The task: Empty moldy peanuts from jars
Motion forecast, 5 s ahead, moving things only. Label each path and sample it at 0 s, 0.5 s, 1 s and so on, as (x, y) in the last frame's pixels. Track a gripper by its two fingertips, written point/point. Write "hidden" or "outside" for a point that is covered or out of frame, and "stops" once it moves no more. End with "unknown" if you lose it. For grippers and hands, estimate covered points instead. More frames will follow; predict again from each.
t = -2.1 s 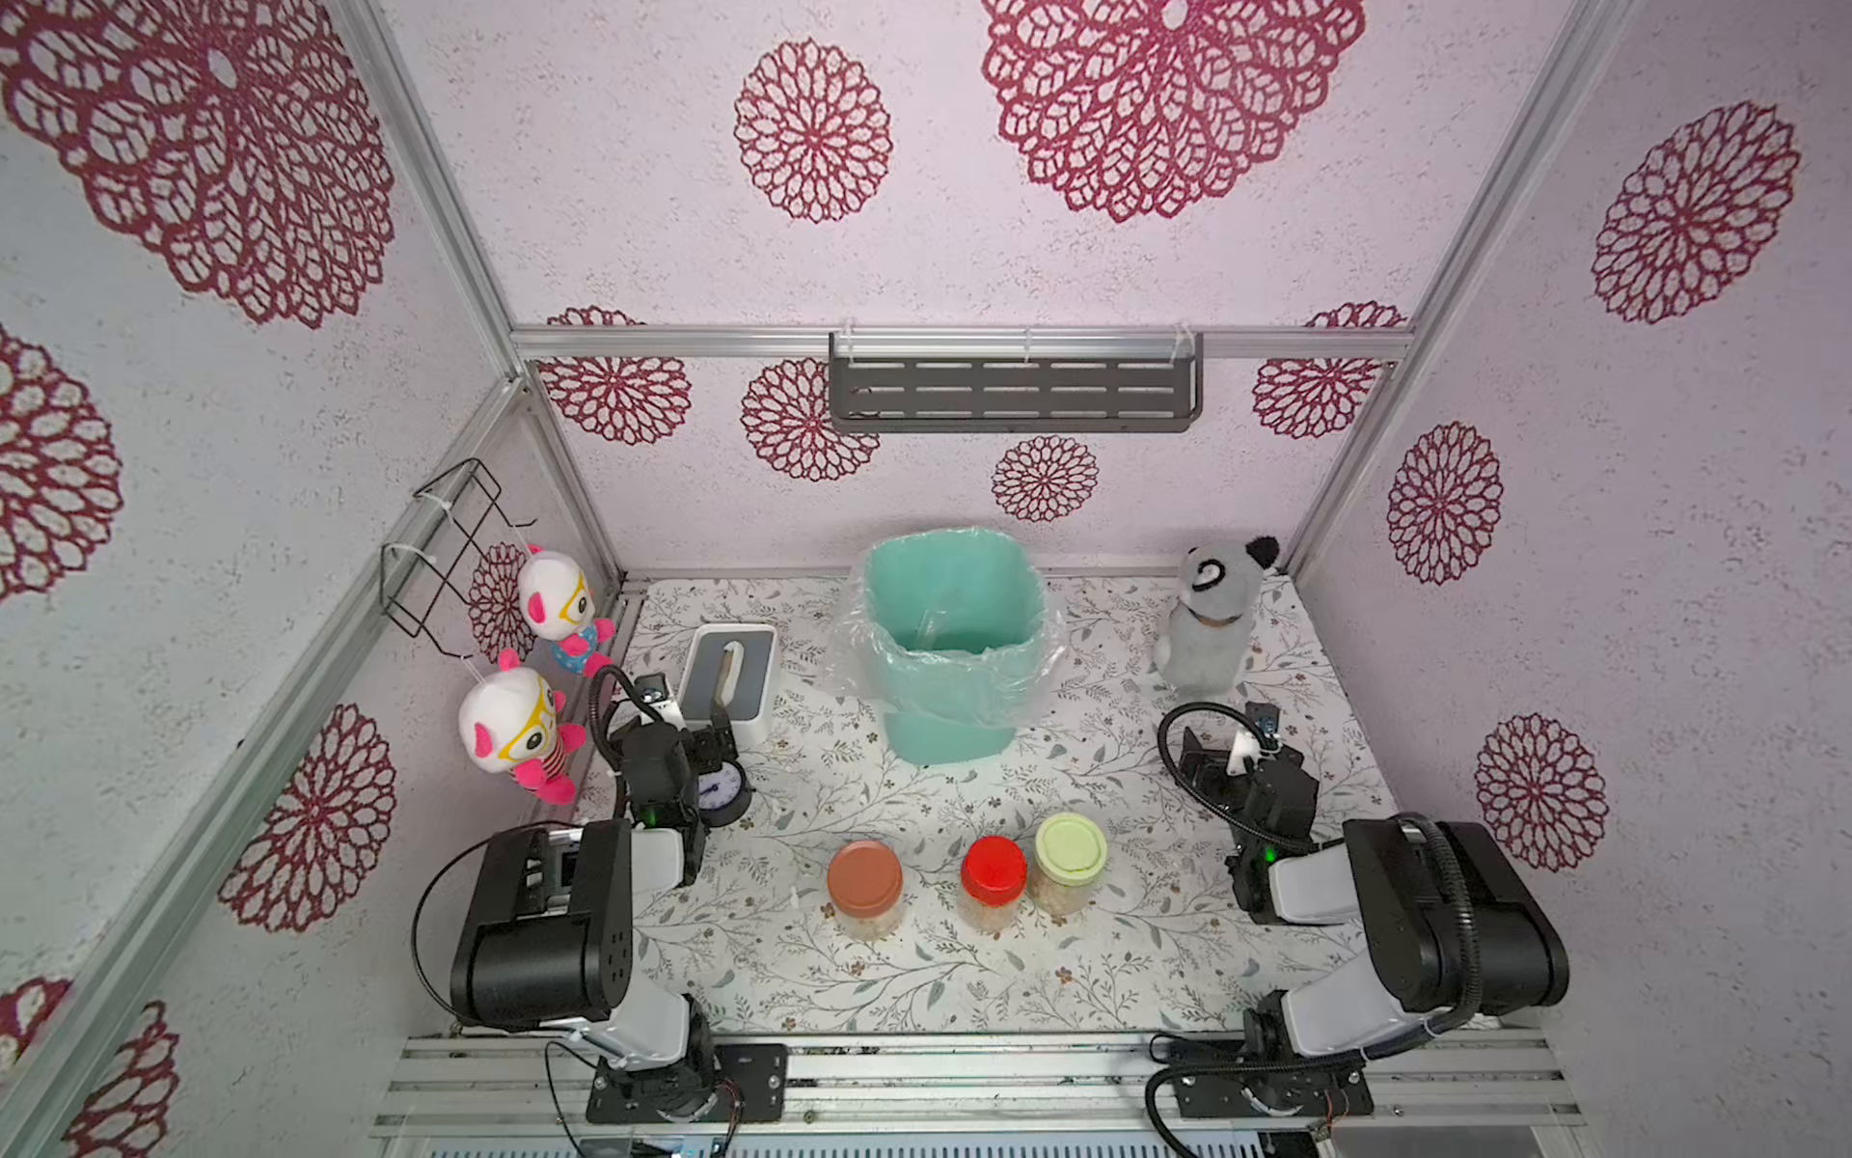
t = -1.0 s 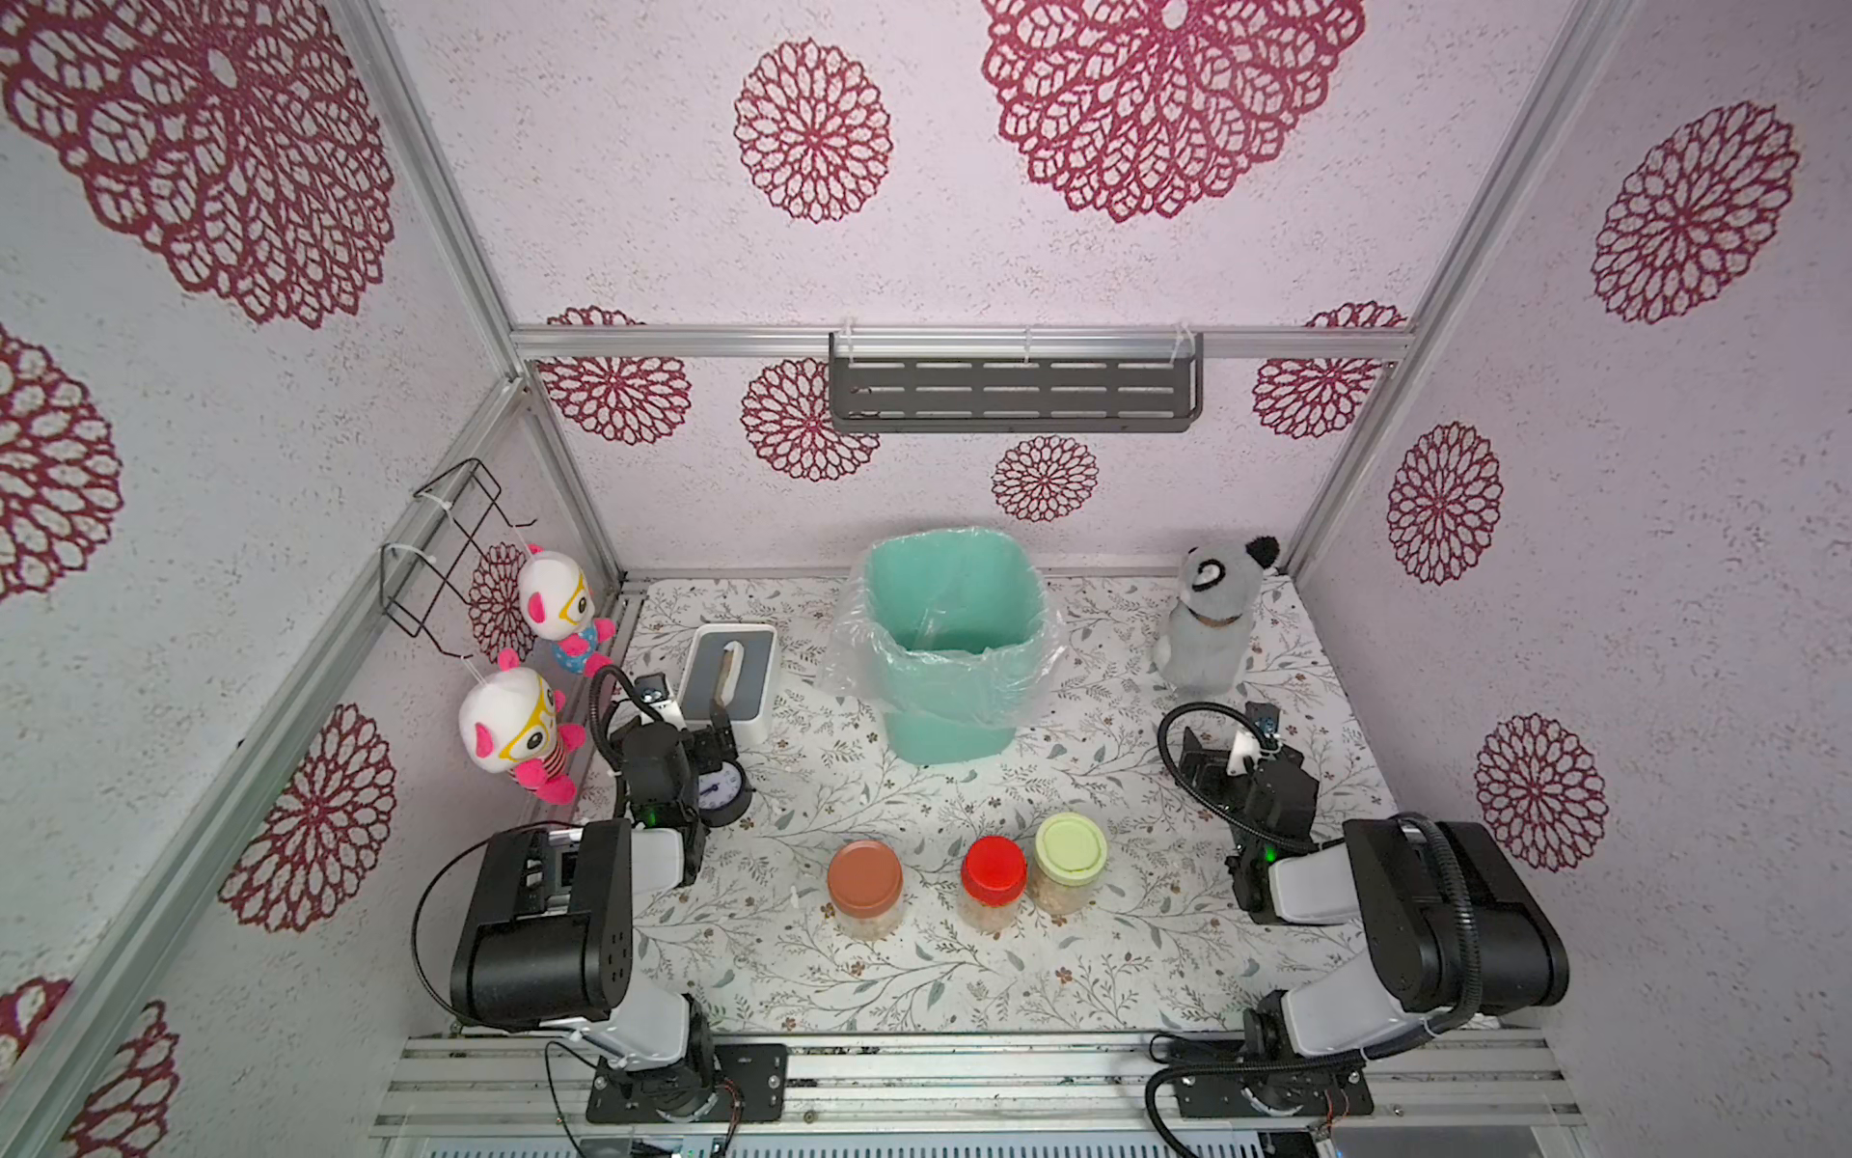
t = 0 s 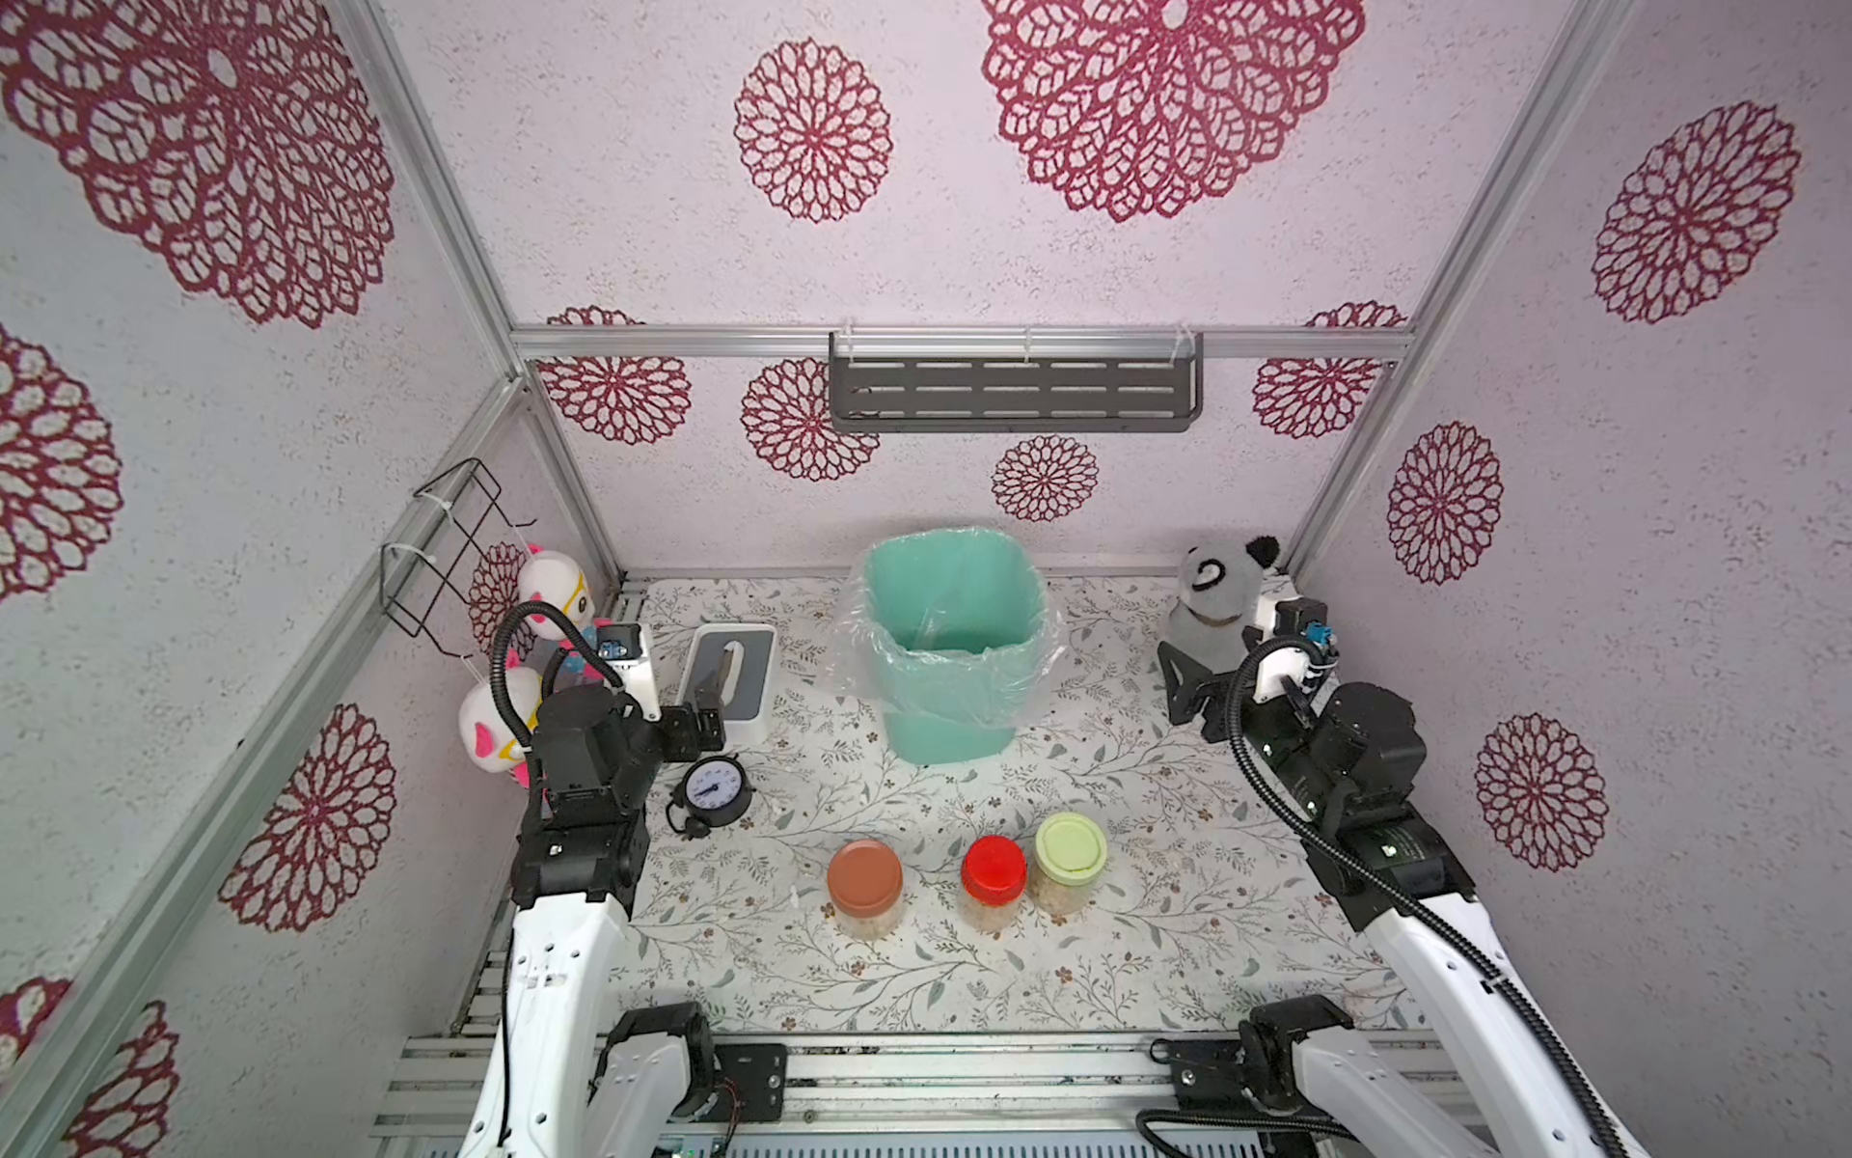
clear peanut jar: (868, 897) (868, 897) (868, 897) (868, 897) (868, 897) (868, 897) (868, 897) (869, 894) (881, 863) (910, 794) (921, 765)
brown jar lid: (865, 877) (865, 877) (865, 877) (865, 877) (865, 877) (865, 877) (865, 877) (868, 873) (886, 840) (928, 770) (947, 739)
robot's left gripper: (629, 681)/(714, 678) (642, 730)/(723, 724) (637, 746)/(718, 735) (628, 763)/(708, 748) (626, 765)/(705, 750) (626, 767)/(706, 751) (626, 767)/(706, 751) (628, 766)/(707, 751) (633, 760)/(712, 746) (694, 738)/(767, 747) (755, 749)/(818, 790)
robot's right gripper: (1161, 647)/(1241, 632) (1026, 734)/(1084, 681) (879, 856)/(920, 779) (824, 893)/(861, 816) (830, 911)/(866, 834) (842, 910)/(881, 837) (842, 914)/(882, 845) (847, 916)/(885, 854) (870, 882)/(913, 828) (902, 804)/(951, 757) (926, 772)/(976, 729)

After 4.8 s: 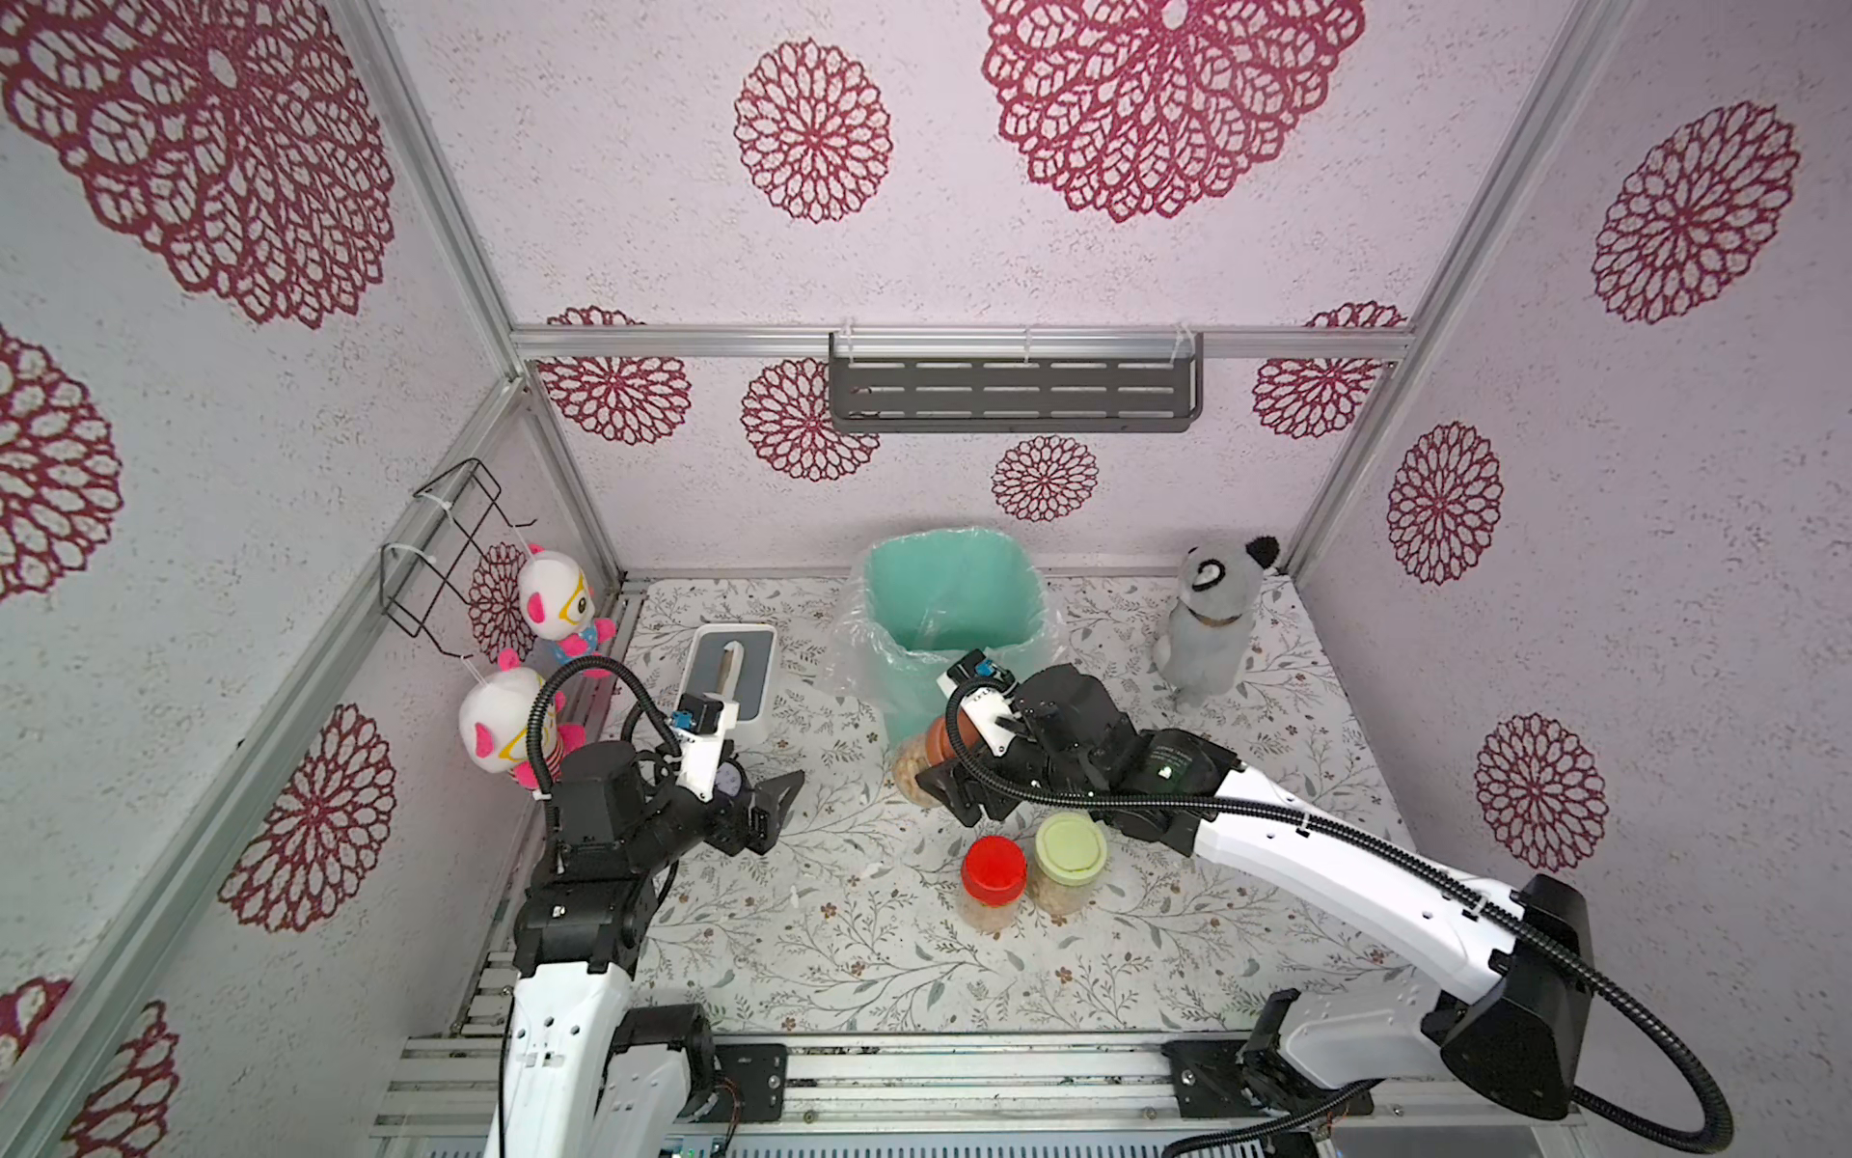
clear peanut jar: (923, 767) (917, 761) (900, 750) (886, 746) (883, 751) (883, 755) (880, 756) stops
brown jar lid: (949, 741) (943, 735) (926, 726) (912, 723) (911, 724) (907, 726) stops
robot's left gripper: (736, 747)/(802, 778) (787, 751)/(843, 803) (822, 746)/(872, 809) (847, 734)/(893, 799) (866, 723)/(910, 789) (877, 718)/(920, 787) (882, 721)/(920, 785) (880, 722)/(918, 784) stops
robot's right gripper: (922, 777)/(972, 733) (912, 772)/(962, 730) (887, 762)/(936, 725) (877, 757)/(922, 726) (876, 755)/(917, 729) (869, 760)/(905, 735) (869, 756)/(902, 734) (869, 756)/(901, 734) (868, 759)/(904, 733) (885, 743)/(925, 718) (879, 745)/(914, 723)

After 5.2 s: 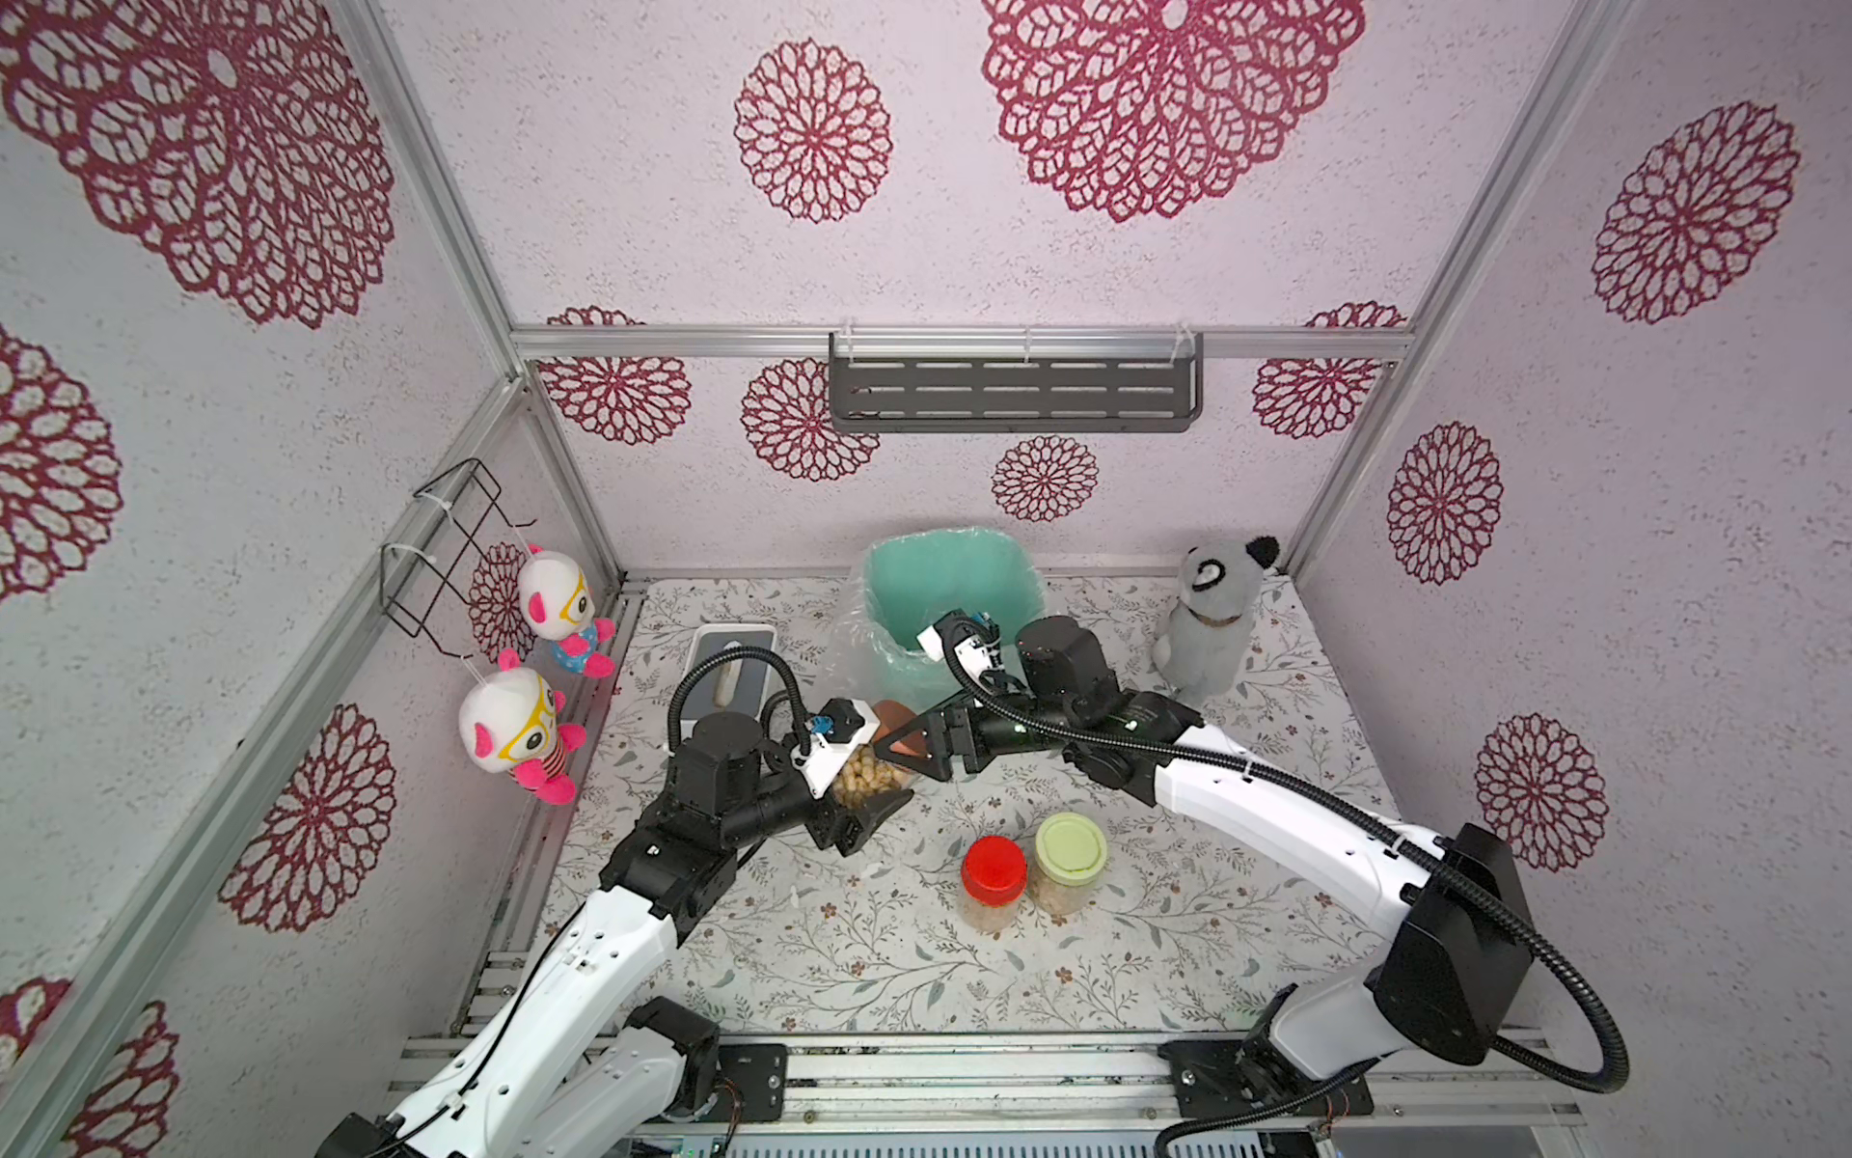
robot's right gripper: (879, 746)/(911, 726) (889, 765)/(914, 728) (922, 797)/(923, 731) (932, 786)/(932, 706) (923, 726)/(951, 670) (886, 708)/(939, 692) (876, 719)/(929, 706) (871, 721)/(922, 710) (869, 729)/(919, 719) (866, 739)/(912, 730) (874, 746)/(912, 732)

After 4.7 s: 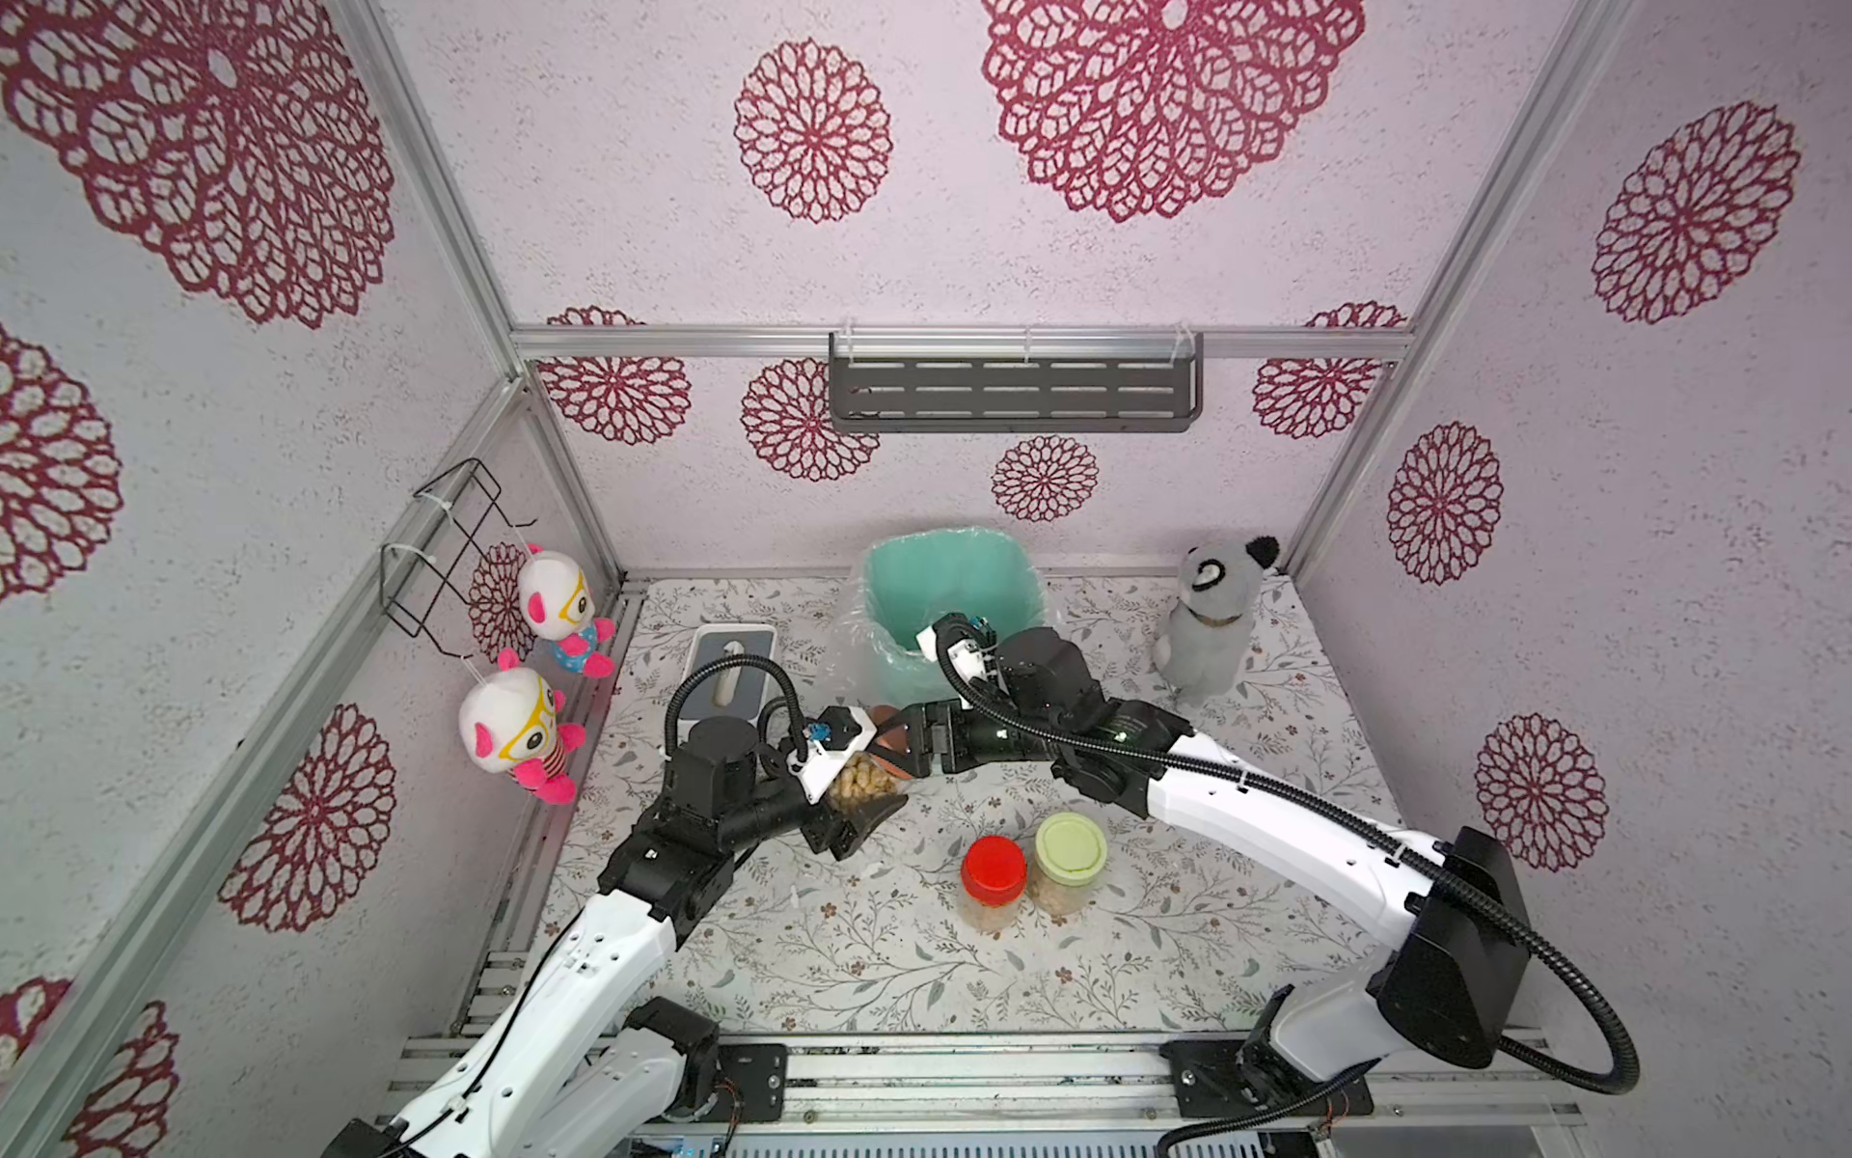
brown jar lid: (894, 741) (903, 747) (922, 754) (929, 756) (932, 753) (924, 753) stops
robot's right gripper: (867, 739)/(910, 730) (880, 759)/(913, 732) (914, 791)/(921, 726) (926, 792)/(924, 721) (930, 789)/(923, 717) (922, 774)/(922, 696) (917, 745)/(936, 686) (899, 734)/(945, 713) (881, 743)/(927, 728) stops

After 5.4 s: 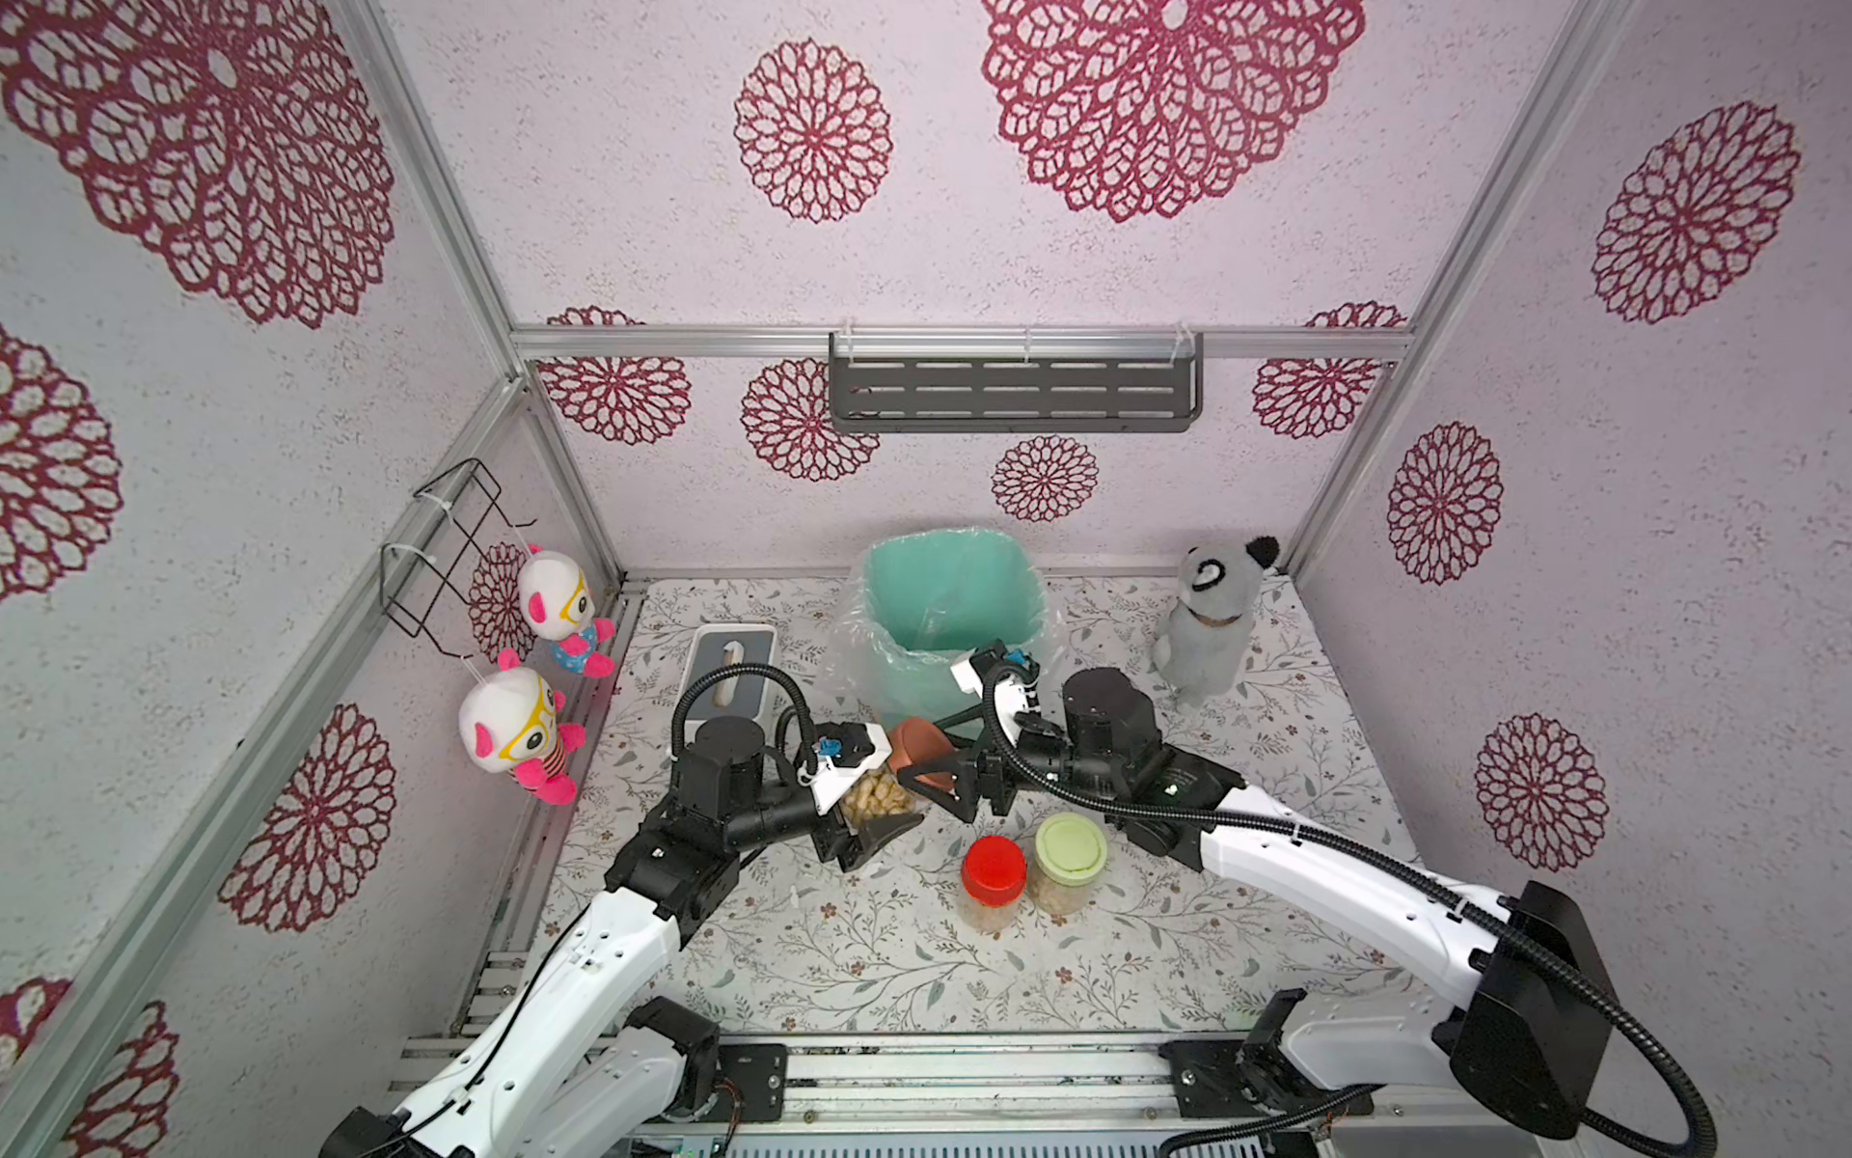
robot's right gripper: (903, 771)/(932, 730) (921, 776)/(937, 722) (923, 767)/(931, 710) (923, 767)/(925, 708) (919, 765)/(923, 710) (911, 726)/(929, 675) (921, 687)/(964, 671) (897, 723)/(946, 714) (884, 736)/(933, 729) (877, 746)/(925, 740) (876, 757)/(916, 751)

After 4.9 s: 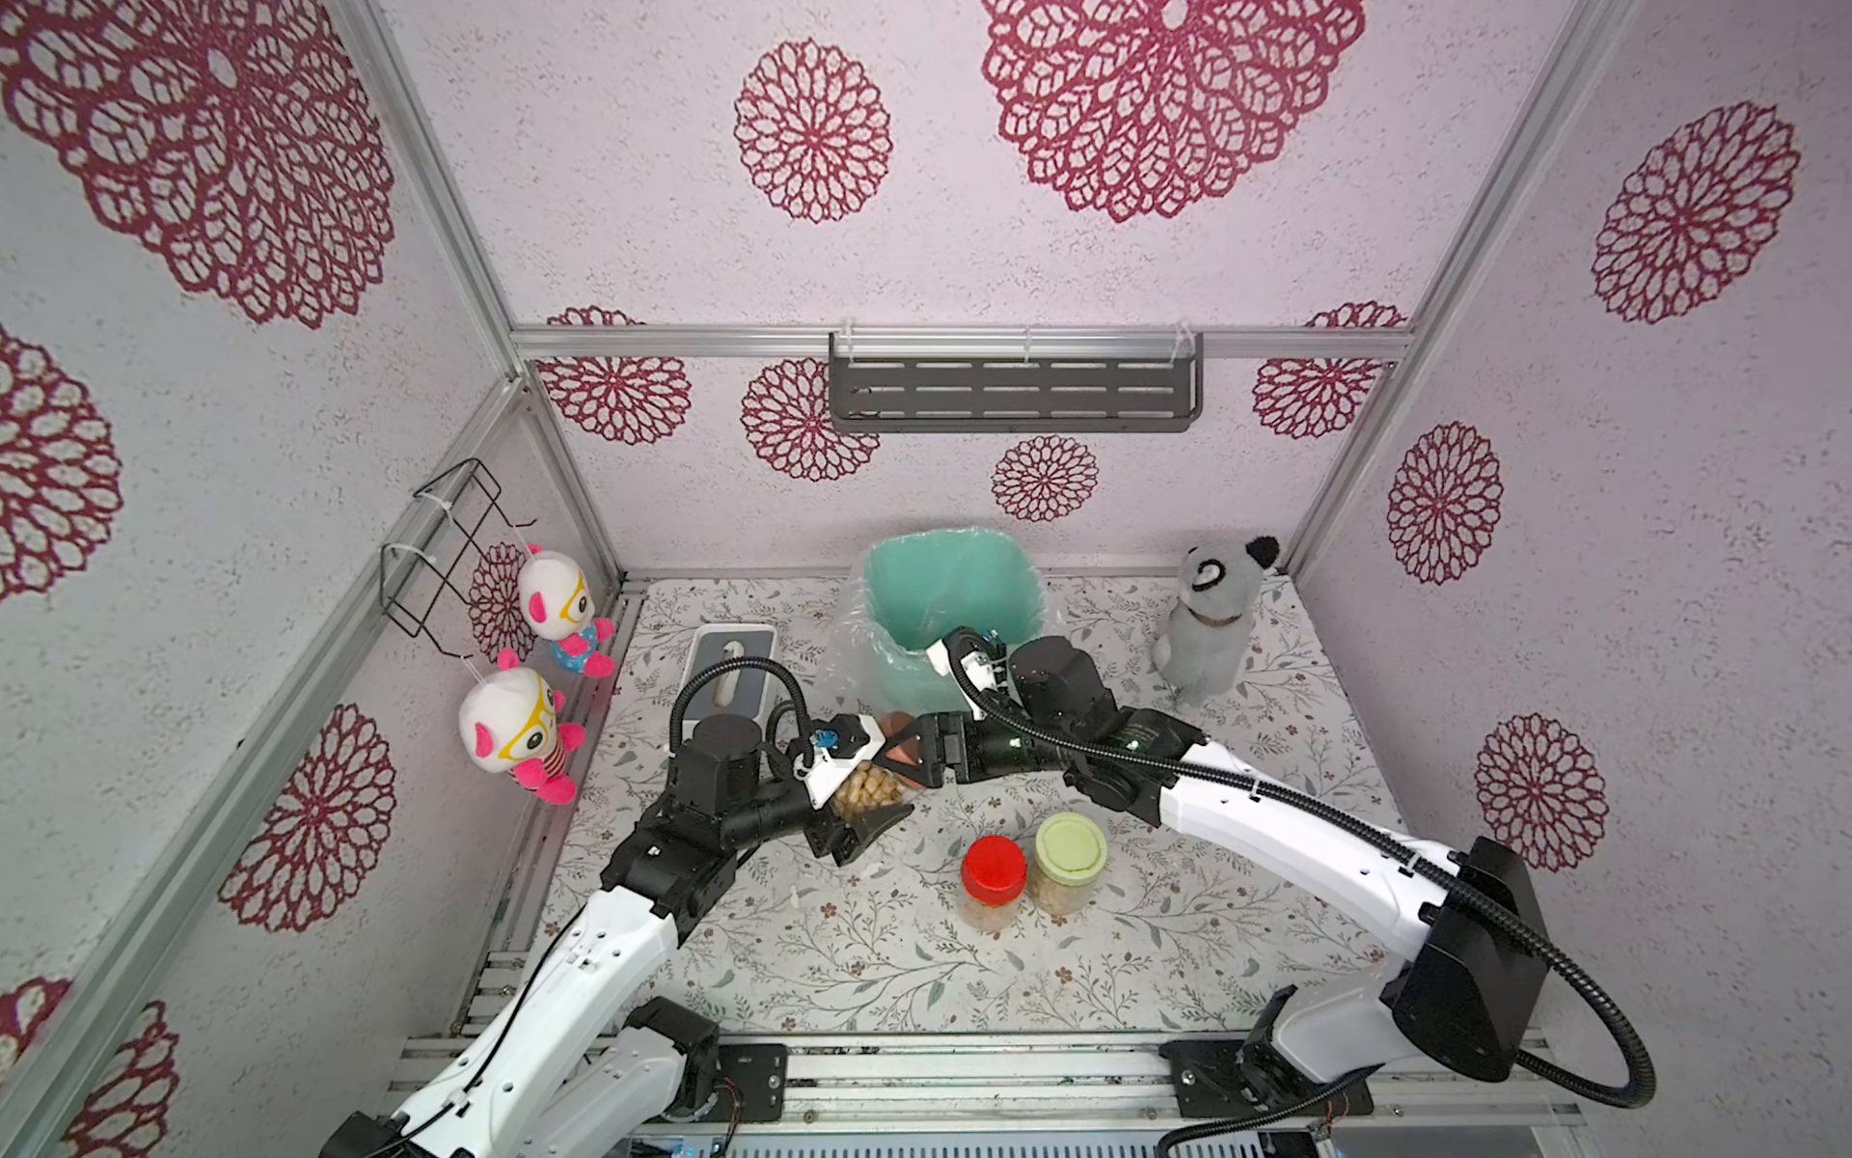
clear peanut jar: (871, 779) (871, 779) (880, 788) (881, 788) (867, 770) (818, 731) (756, 705) (725, 702) stops
brown jar lid: (900, 747) (900, 747) (919, 749) (941, 731) (952, 736) (920, 791) (868, 852) (846, 877) (852, 878) stops
robot's left gripper: (872, 741)/(908, 807) (873, 742)/(908, 808) (884, 747)/(914, 817) (887, 760)/(915, 828) (865, 737)/(903, 799) (796, 697)/(850, 744) (708, 693)/(777, 714) (674, 700)/(748, 711) stops
robot's right gripper: (875, 756)/(916, 752) (879, 759)/(918, 745) (893, 779)/(922, 743) (925, 764)/(940, 710) (940, 768)/(958, 707) (909, 829)/(926, 757) (857, 906)/(870, 832) (846, 913)/(868, 846) (846, 913)/(872, 850) (857, 928)/(882, 865) (858, 926)/(886, 864)

